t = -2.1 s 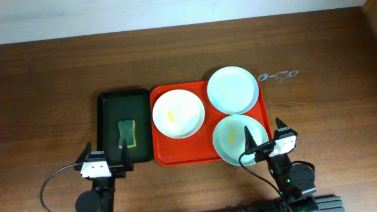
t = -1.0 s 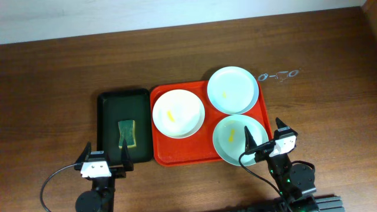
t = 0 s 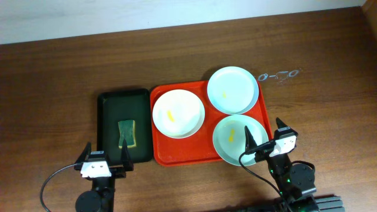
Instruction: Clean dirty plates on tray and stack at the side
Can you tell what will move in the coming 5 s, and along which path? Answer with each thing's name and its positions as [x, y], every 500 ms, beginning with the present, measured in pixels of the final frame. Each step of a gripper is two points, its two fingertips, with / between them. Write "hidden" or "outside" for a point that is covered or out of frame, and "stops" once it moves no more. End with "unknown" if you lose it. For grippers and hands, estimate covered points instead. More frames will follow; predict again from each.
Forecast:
white plate: [178, 114] [178, 114] [178, 114] [178, 114] [178, 114] [178, 114] [178, 114] [178, 114] [179, 115] [183, 120] [184, 122]
robot's left gripper: [90, 143]/[123, 140] [91, 143]/[123, 140] [90, 141]/[126, 143] [84, 116]/[120, 115] [121, 116]/[121, 116] [121, 122]/[132, 120] [120, 121]/[132, 119] [120, 121]/[133, 119] [120, 121]/[133, 119] [118, 122]/[135, 119] [111, 132]/[138, 126]
robot's right gripper: [248, 127]/[277, 120] [248, 127]/[277, 120] [252, 127]/[281, 121] [232, 95]/[261, 88] [214, 97]/[217, 98] [198, 98]/[207, 96] [198, 102]/[205, 100] [201, 106]/[204, 105] [204, 110]/[204, 110] [202, 123]/[214, 122] [200, 120]/[213, 120]

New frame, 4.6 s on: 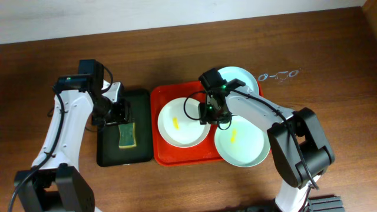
green and yellow sponge: [127, 134] [127, 134] [127, 134] [127, 134] [127, 134] [125, 129] [123, 123] stops
robot's left gripper: [118, 124]/[133, 121] [115, 128]/[136, 124] [118, 130]/[135, 129] [121, 136]/[135, 135] [121, 134]/[133, 133] [127, 136]/[127, 136] [123, 119]/[123, 119] stops
robot's right gripper: [201, 121]/[213, 120] [200, 120]/[213, 120] [200, 120]/[213, 120] [200, 120]/[213, 120] [200, 120]/[213, 120] [200, 120]/[213, 120] [204, 119]/[208, 119] [202, 119]/[209, 119] [205, 119]/[205, 119] stops

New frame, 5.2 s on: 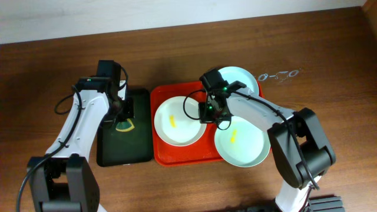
green and yellow sponge: [124, 120] [149, 115] [163, 117] [167, 118] [171, 118] [178, 118] [171, 114] [166, 114] [175, 118] [169, 120] [179, 130]
robot's left gripper: [125, 117]/[125, 117] [145, 108]/[145, 108] [167, 116]/[167, 116] [168, 115]/[168, 115] [175, 118]/[175, 118] [183, 120]/[183, 120] [168, 111]/[168, 111] [168, 113]/[168, 113] [184, 120]/[184, 120] [168, 119]/[168, 119] [185, 130]/[185, 130]

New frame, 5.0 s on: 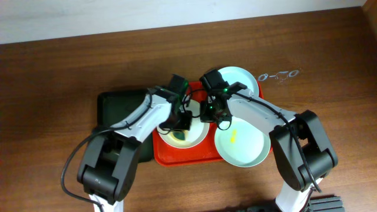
white plate: [183, 123] [182, 122] [182, 122] [181, 122] [181, 122] [181, 122] [181, 122] [181, 122] [181, 118] [164, 100] [134, 85]
green and yellow sponge: [179, 130] [172, 121] [176, 123] [166, 123] [143, 121] [125, 126] [121, 130] [121, 135] stops
robot's left gripper: [185, 130]/[185, 130] [174, 118]/[174, 118] [176, 121]/[176, 121] [175, 128]/[175, 128] [149, 100]/[149, 100] [125, 123]/[125, 123] [120, 128]/[120, 128] [114, 134]/[127, 131] [81, 114]/[110, 102] stops
robot's right gripper: [207, 118]/[207, 118] [206, 118]/[206, 118] [206, 119]/[206, 119] [198, 113]/[208, 114] [200, 115]/[213, 117] [201, 120]/[211, 119] [204, 122]/[208, 121] [206, 121]/[206, 121] [205, 112]/[205, 112] [188, 92]/[188, 92] [160, 77]/[160, 77]

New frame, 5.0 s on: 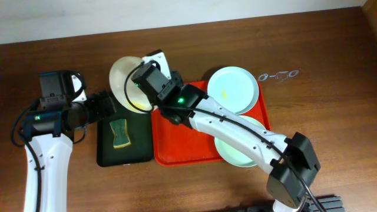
white plate: [134, 85] [124, 73] [120, 66] [136, 82] [226, 71] [293, 85] [305, 104] [301, 107] stops
robot's right gripper: [160, 77]/[160, 77] [143, 63]/[143, 63] [137, 57]/[137, 57] [159, 71]/[159, 71] [246, 62]/[246, 62] [345, 96]/[345, 96] [322, 114]/[327, 119] [283, 77]/[306, 89] [255, 88]/[265, 88] [258, 86]/[264, 86] [256, 91]/[261, 92]

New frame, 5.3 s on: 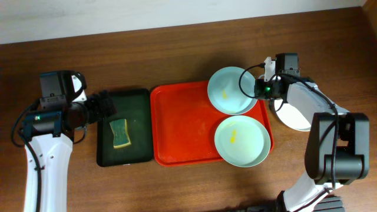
light blue plate: [233, 90] [207, 103] [186, 113] [185, 114] [185, 114] [185, 114] [184, 114] [184, 113] [184, 113] [184, 115] [184, 119]
green and yellow sponge: [120, 134] [120, 134] [120, 134] [120, 134] [120, 134] [120, 134] [120, 134] [120, 134] [120, 134] [118, 131] [115, 125]
robot's left gripper: [81, 114]/[111, 102] [81, 114]/[111, 102] [81, 114]/[111, 102] [81, 114]/[111, 102] [81, 114]/[111, 102] [80, 114]/[109, 101] [91, 111]/[118, 101] [112, 133]/[134, 130] [115, 135]/[128, 131] [118, 128]/[118, 128] [114, 122]/[114, 122]
robot's right gripper: [256, 90]/[261, 90] [248, 90]/[248, 90] [209, 118]/[210, 118] [206, 108]/[218, 108] [207, 109]/[212, 109] [209, 109]/[209, 109] [209, 108]/[209, 108] [209, 109]/[209, 109] [209, 109]/[209, 109] [208, 116]/[208, 116] [208, 111]/[208, 111]

